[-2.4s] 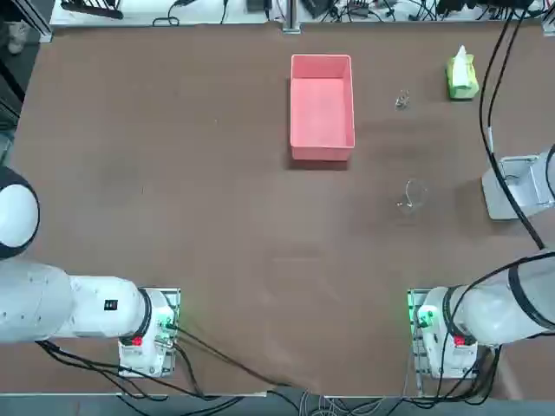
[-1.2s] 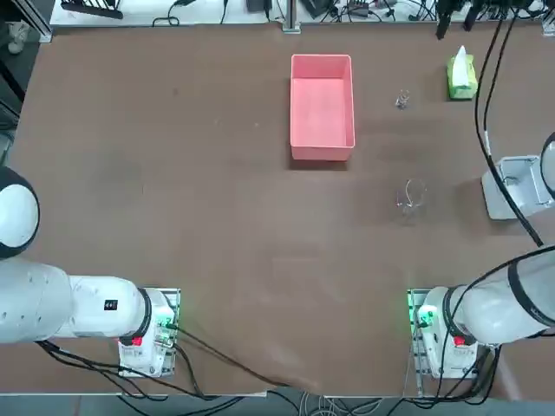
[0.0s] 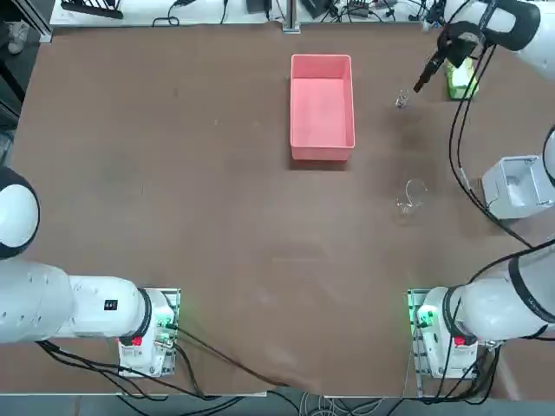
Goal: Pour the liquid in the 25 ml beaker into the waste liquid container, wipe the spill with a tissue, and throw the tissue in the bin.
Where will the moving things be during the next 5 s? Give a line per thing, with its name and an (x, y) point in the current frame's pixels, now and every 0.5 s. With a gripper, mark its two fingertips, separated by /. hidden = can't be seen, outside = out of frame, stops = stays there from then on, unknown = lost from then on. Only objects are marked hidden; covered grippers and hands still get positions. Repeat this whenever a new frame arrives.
right gripper: (420, 83)/(416, 90) (422, 79)/(419, 95) (421, 81)/(421, 103) (419, 87)/(423, 108) (415, 87)/(420, 108) (411, 94)/(417, 114) (411, 92)/(417, 113) (409, 93)/(415, 114) stops

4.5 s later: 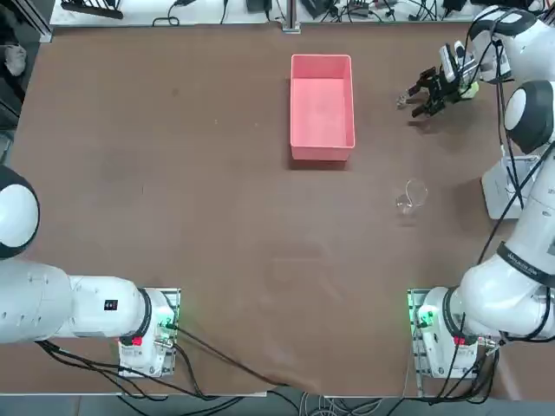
right gripper: (408, 94)/(414, 115) (408, 90)/(412, 112) (406, 90)/(411, 112) (406, 90)/(410, 111) (405, 88)/(409, 110) (403, 85)/(408, 107) (401, 85)/(406, 107) (400, 87)/(405, 107) (399, 88)/(403, 107) stops

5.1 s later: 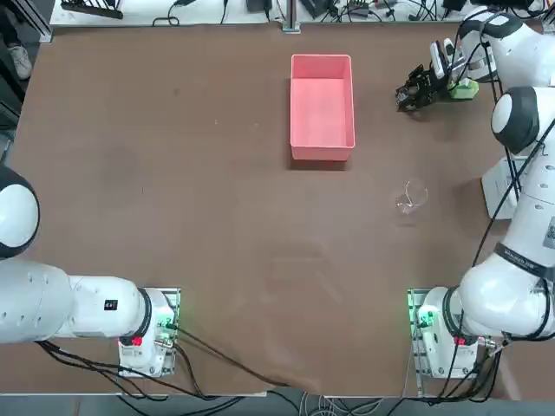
small clear glass beaker: (402, 100) (402, 100) (402, 91) (400, 80) (396, 69) (388, 64) (380, 63) (373, 63) (370, 66) stops
right gripper: (398, 92)/(401, 106) (398, 92)/(401, 106) (398, 82)/(401, 97) (395, 73)/(398, 88) (390, 62)/(394, 77) (384, 57)/(386, 72) (376, 57)/(378, 71) (370, 59)/(371, 71) (368, 64)/(368, 75) (366, 71)/(366, 79) (368, 70)/(368, 78)

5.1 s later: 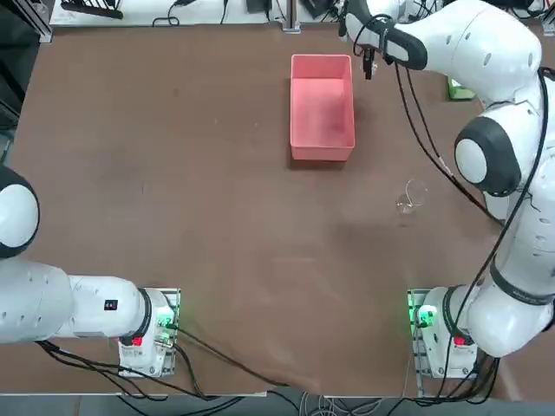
small clear glass beaker: (370, 69) (362, 67) (356, 70) (353, 72) (351, 75) (349, 78) (347, 81) (344, 84) (342, 86) (340, 88) (339, 90)
right gripper: (369, 68)/(369, 77) (362, 64)/(360, 75) (355, 66)/(354, 78) (353, 67)/(351, 79) (351, 69)/(349, 82) (349, 71)/(347, 85) (347, 74)/(346, 88) (346, 76)/(344, 90) (344, 78)/(342, 92) stops

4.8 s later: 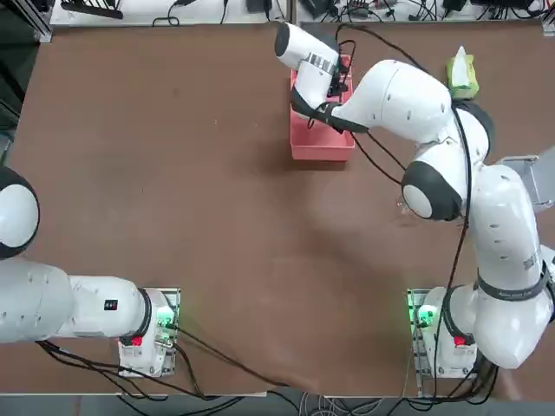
small clear glass beaker: (340, 89) (339, 92) (340, 90) (345, 79) (350, 69) (369, 52) (391, 37) (413, 35) (429, 42) (427, 56) (419, 73)
right gripper: (343, 81)/(341, 94) (341, 83)/(340, 97) (342, 82)/(340, 95) (346, 72)/(344, 85) (350, 62)/(348, 75) (366, 50)/(365, 61) (389, 38)/(387, 46) (411, 37)/(408, 44) (428, 43)/(425, 52) (424, 53)/(424, 66) (416, 66)/(417, 80)

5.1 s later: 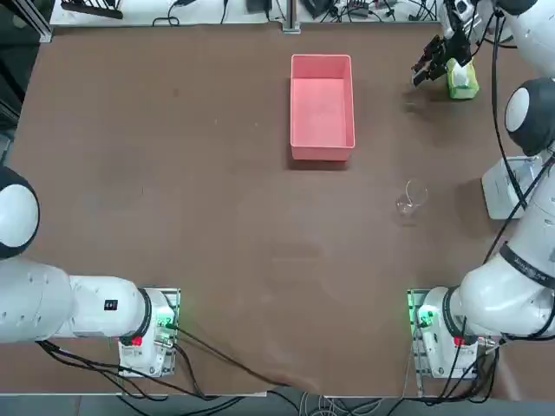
small clear glass beaker: (417, 77) (408, 92) (407, 97) stops
right gripper: (414, 69)/(415, 83) (406, 82)/(408, 96) (404, 88)/(408, 101) (405, 85)/(409, 103) (406, 83)/(410, 104) (418, 78)/(422, 99) (433, 68)/(436, 87) (444, 58)/(444, 70) (454, 48)/(453, 53) (450, 51)/(461, 52) (447, 54)/(467, 51)

